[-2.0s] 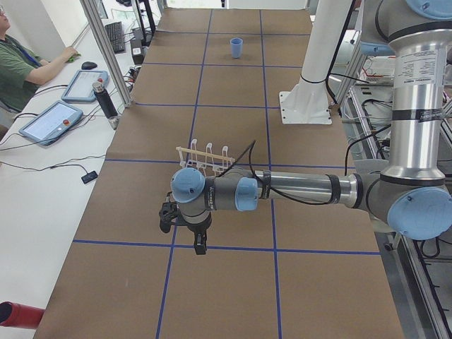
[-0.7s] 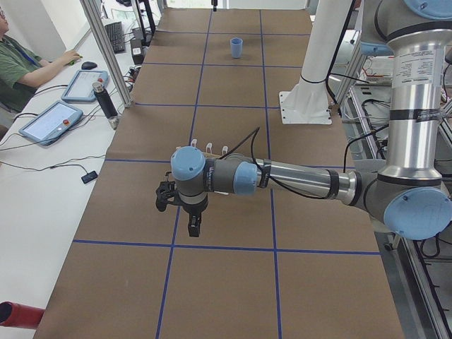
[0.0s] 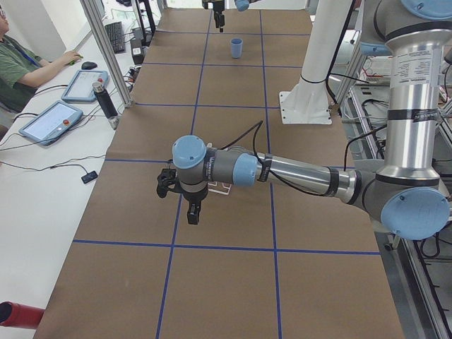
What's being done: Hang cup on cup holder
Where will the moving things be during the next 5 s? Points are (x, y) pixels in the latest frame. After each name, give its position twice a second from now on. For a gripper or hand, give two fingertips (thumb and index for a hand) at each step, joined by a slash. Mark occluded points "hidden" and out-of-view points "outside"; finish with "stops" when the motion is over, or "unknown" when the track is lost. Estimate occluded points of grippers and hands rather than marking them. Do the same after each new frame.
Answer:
light blue cup: (237, 48) (237, 48) (237, 48) (237, 48) (232, 49) (227, 49) (223, 51) (230, 48) (238, 45) (241, 40) (242, 35)
robot's left gripper: (196, 220)/(200, 197) (196, 219)/(200, 196) (196, 220)/(201, 196) (197, 220)/(201, 197) (195, 219)/(200, 195) (183, 202)/(189, 179) (185, 172)/(186, 151) (190, 122)/(189, 101) (196, 83)/(194, 61) (209, 62)/(203, 42) (223, 55)/(217, 36)
robot's right gripper: (221, 33)/(217, 29) (231, 38)/(227, 35) (235, 42)/(230, 38) (234, 44)/(233, 42) (234, 43)/(234, 43) (229, 44)/(229, 44) (221, 48)/(221, 48) (227, 53)/(227, 53) (237, 50)/(237, 50) (240, 42)/(239, 43) (240, 40)/(239, 41)

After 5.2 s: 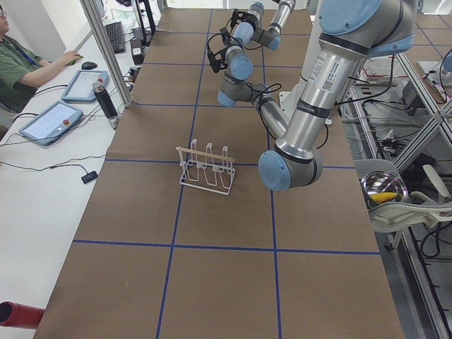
light blue cup: (243, 33) (245, 32) (247, 31) (248, 31) (249, 30) (250, 30) (250, 29) (249, 30) (243, 37) (238, 45) (234, 49)
hand on the left: outside outside (38, 56)/(34, 54) (34, 54)/(31, 51) (31, 52)/(27, 48) (30, 34)/(26, 30) (23, 20)/(17, 14) (13, 13)/(7, 7) (24, 25)/(18, 19) (35, 37)/(28, 32) (34, 37)/(29, 32)
robot's left gripper: (230, 53)/(224, 33) (239, 50)/(233, 31) (242, 50)/(236, 31) (246, 48)/(240, 30) (246, 48)/(241, 30) (247, 47)/(241, 31) (246, 46)/(242, 32) (247, 44)/(243, 30) (249, 46)/(244, 32) (242, 53)/(237, 39) (223, 64)/(219, 50)
robot's right gripper: (241, 40)/(241, 41) (244, 40)/(243, 41) (244, 40)/(244, 41) (244, 40)/(243, 41) (244, 40)/(244, 41) (246, 39)/(245, 40) (246, 39)/(246, 40) (247, 36)/(245, 42) (246, 28)/(242, 45) (224, 23)/(220, 37) (202, 18)/(198, 22)

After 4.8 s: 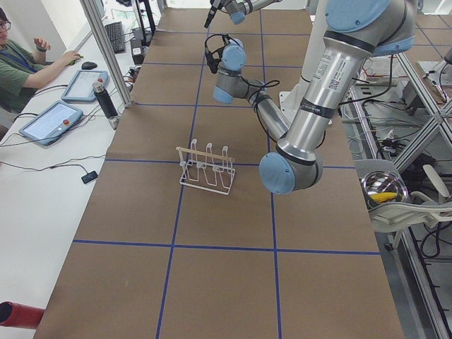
light blue cup: (234, 49) hidden hidden (195, 91) (197, 105) (199, 118) (197, 128) (194, 134) (195, 139) (196, 145) (196, 148)
hand on the left: (42, 44)/(35, 39) (24, 29)/(21, 23) (19, 25)/(16, 19) (16, 23)/(13, 16) (16, 23)/(13, 17) (16, 23)/(13, 18) (16, 25)/(12, 19) (16, 28)/(12, 21) (15, 30)/(11, 23) (14, 33)/(10, 26) (13, 34)/(10, 28)
robot's left gripper: (232, 59)/(228, 45) (212, 70)/(210, 56) (198, 85)/(197, 70) (190, 94)/(191, 80) (196, 108)/(199, 97) (197, 118)/(200, 109) (193, 125)/(196, 116) (188, 131)/(191, 122) (188, 135)/(191, 126) (188, 140)/(192, 127) (183, 142)/(188, 128)
robot's right gripper: (209, 19)/(205, 28) (196, 17)/(193, 16) (196, 10)/(192, 4) (202, 4)/outside (209, 4)/outside (211, 5)/outside (213, 7)/(209, 0) (213, 7)/(210, 1) (213, 7)/(210, 1) (216, 8)/(213, 1) (218, 8)/(215, 2)

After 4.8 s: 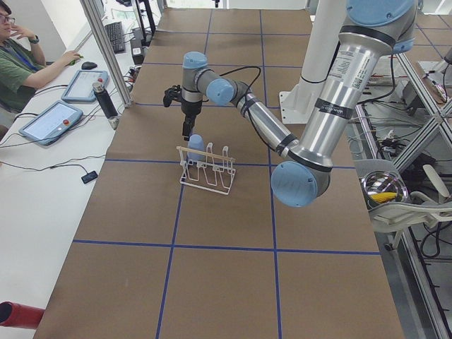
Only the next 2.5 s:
robot's left gripper: (187, 140)/(192, 127) (180, 154)/(184, 138) (178, 194)/(183, 174) (183, 236)/(188, 212) (193, 252)/(195, 226) (194, 255)/(196, 229)
robot's right gripper: (217, 8)/(214, 1) (219, 9)/(217, 2) (221, 7)/(219, 0) (224, 5)/outside stops

